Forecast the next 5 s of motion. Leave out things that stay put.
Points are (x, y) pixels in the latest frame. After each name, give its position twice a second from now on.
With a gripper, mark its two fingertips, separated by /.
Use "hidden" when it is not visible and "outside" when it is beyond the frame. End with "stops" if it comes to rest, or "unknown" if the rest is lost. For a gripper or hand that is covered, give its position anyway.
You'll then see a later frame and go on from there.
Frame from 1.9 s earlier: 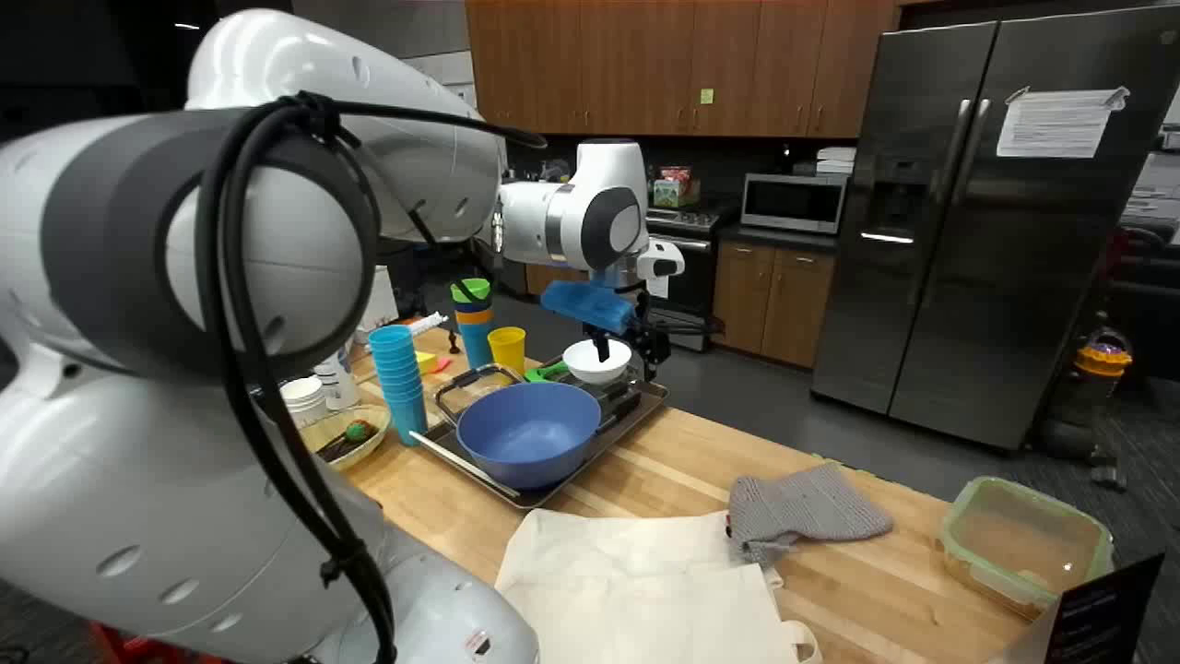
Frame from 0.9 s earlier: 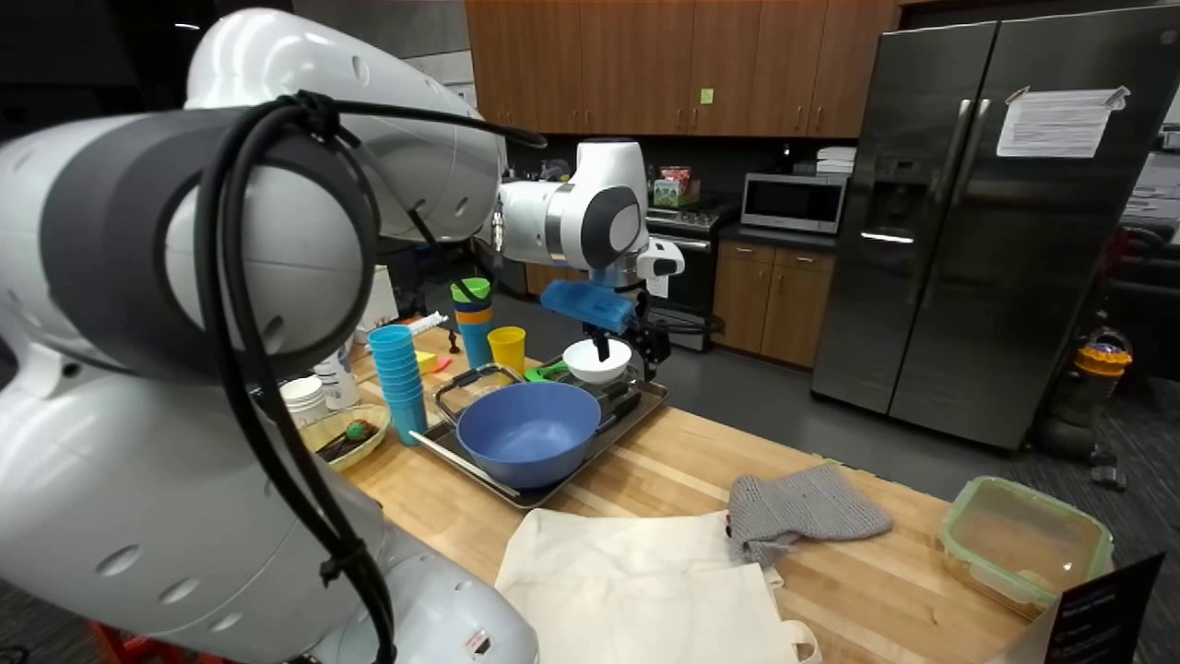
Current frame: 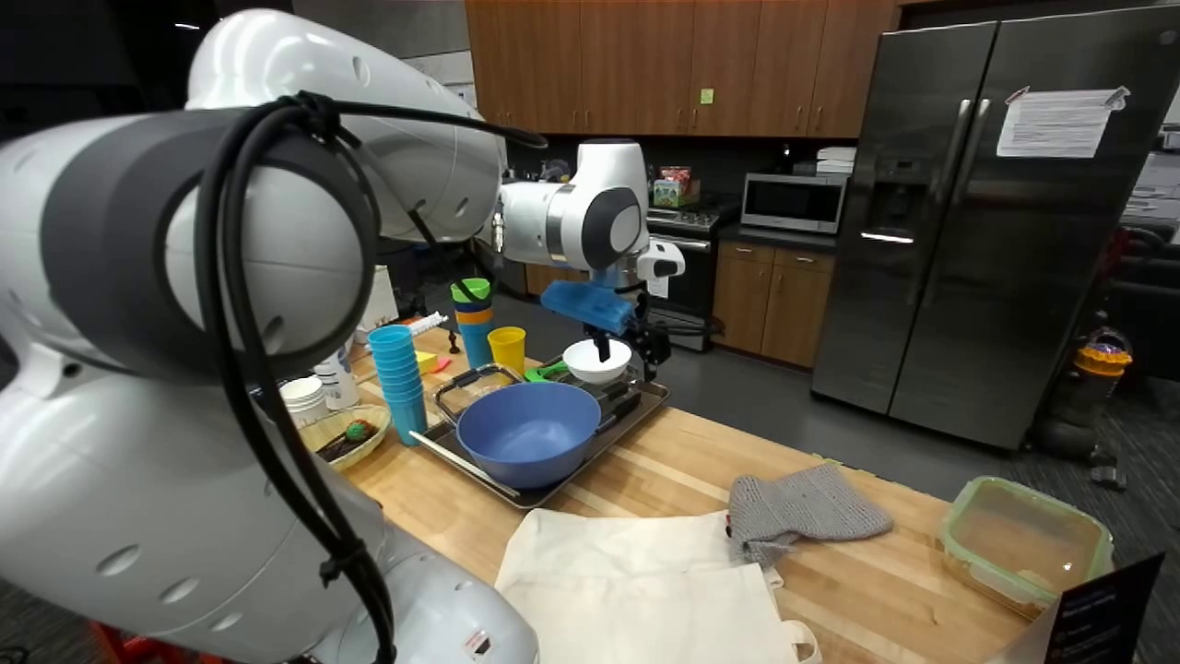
gripper: (649, 380)/(606, 362) (633, 394)/(598, 369) (621, 400)/(594, 374) (626, 398)/(596, 375) (626, 397)/(595, 374) (628, 396)/(597, 373) (624, 401)/(595, 378) (615, 406)/(585, 383) stops

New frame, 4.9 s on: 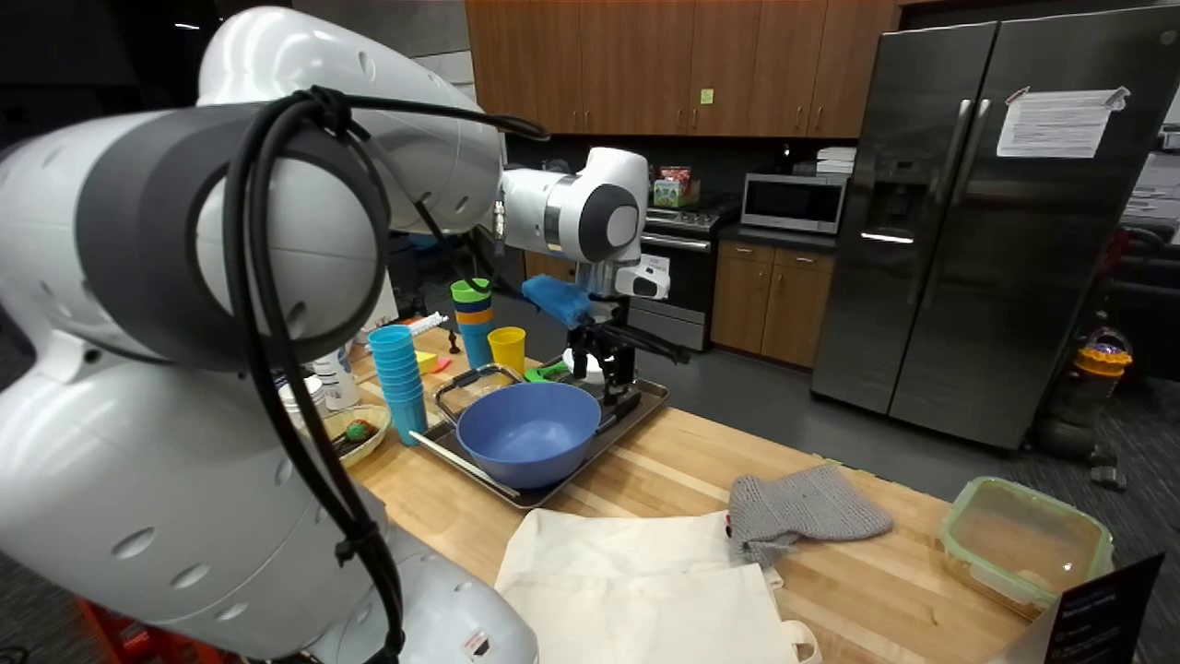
gripper: (608, 406)/(580, 381) (602, 408)/(573, 382) (621, 403)/(589, 380) (627, 395)/(606, 368) (627, 389)/(608, 360) (626, 391)/(594, 367) (644, 401)/(597, 389) (661, 404)/(606, 402) (661, 404)/(606, 402) (660, 406)/(606, 405) (676, 406)/(619, 415)

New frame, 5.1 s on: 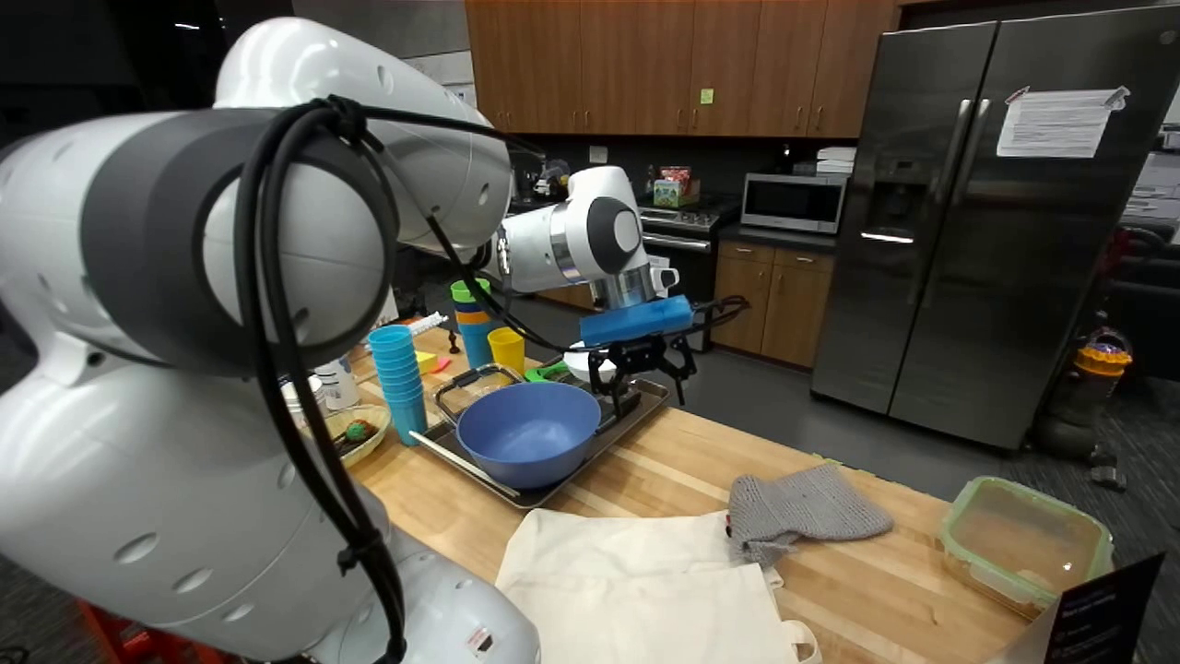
gripper: (679, 405)/(623, 416) (682, 401)/(625, 413) (669, 406)/(613, 409) (654, 403)/(602, 396) (653, 401)/(603, 392) (653, 401)/(603, 392) (653, 401)/(603, 392) (656, 389)/(604, 385) (657, 379)/(605, 384) (647, 365)/(601, 379) (623, 372)/(605, 380)

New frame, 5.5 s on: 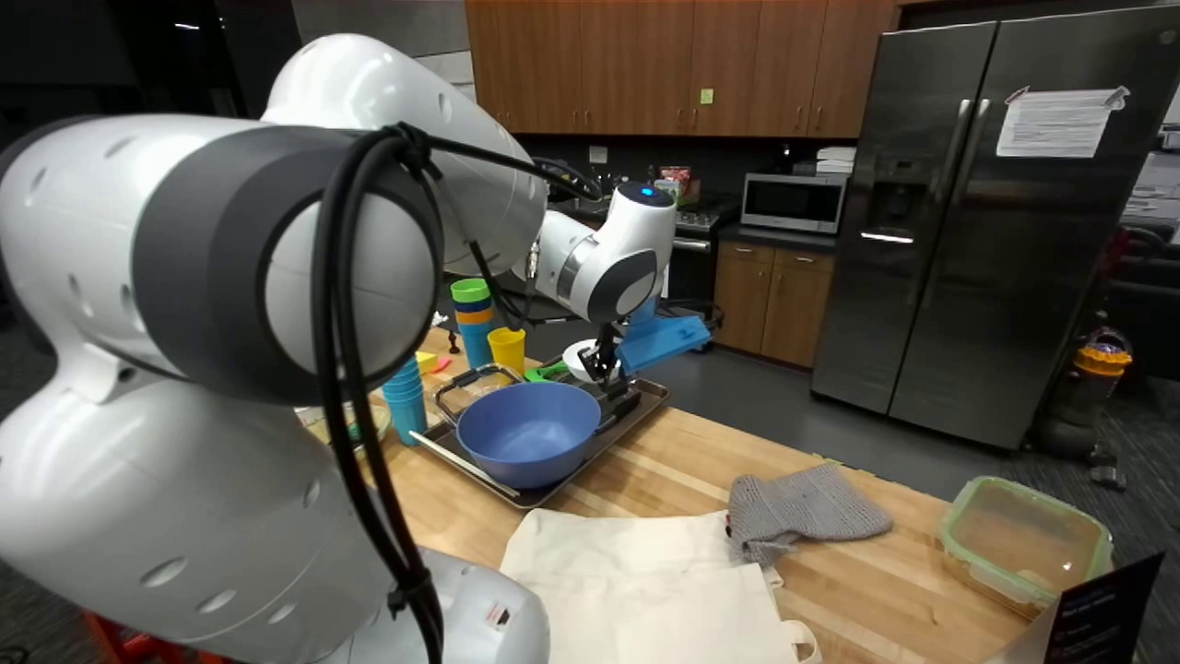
gripper: (621, 381)/(603, 388) (624, 379)/(599, 390) (625, 383)/(582, 398) (622, 388)/(578, 401) (619, 388)/(575, 399) (619, 388)/(574, 399) (619, 388)/(574, 399) (620, 390)/(574, 399) (619, 386)/(569, 382) (615, 388)/(569, 371) (601, 400)/(560, 375)

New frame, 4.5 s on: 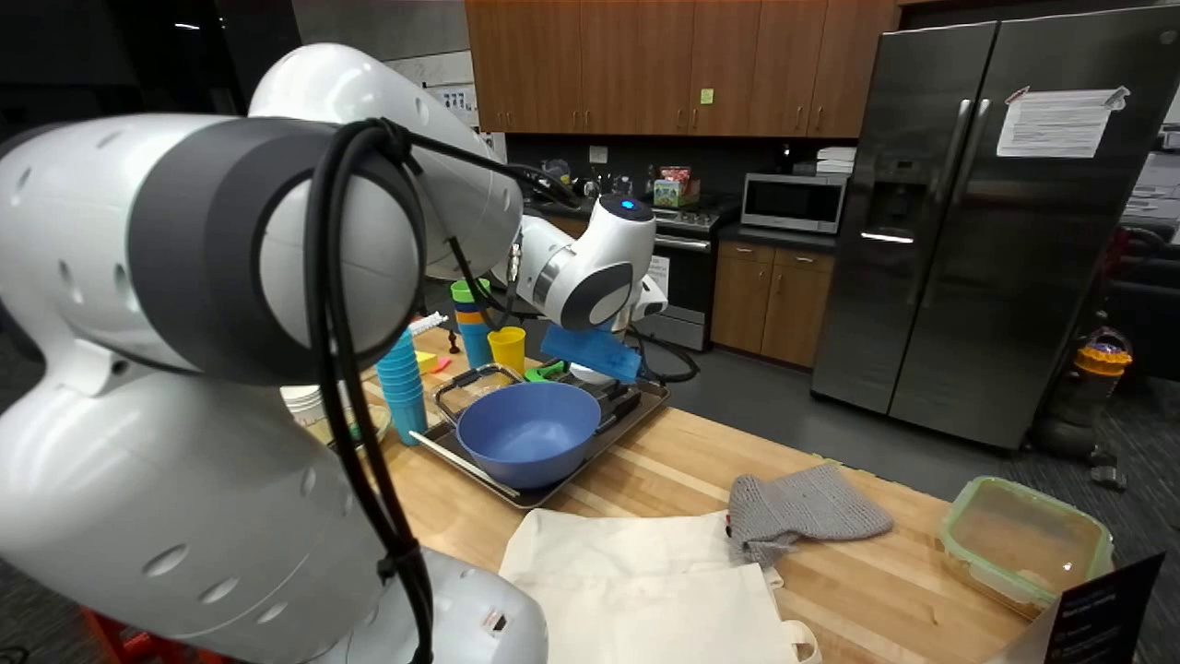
gripper: (614, 389)/(568, 371) (600, 400)/(560, 375) (595, 402)/(561, 372) (593, 401)/(559, 371) (593, 417)/(551, 392) (622, 430)/(570, 421) (636, 430)/(582, 431) stops

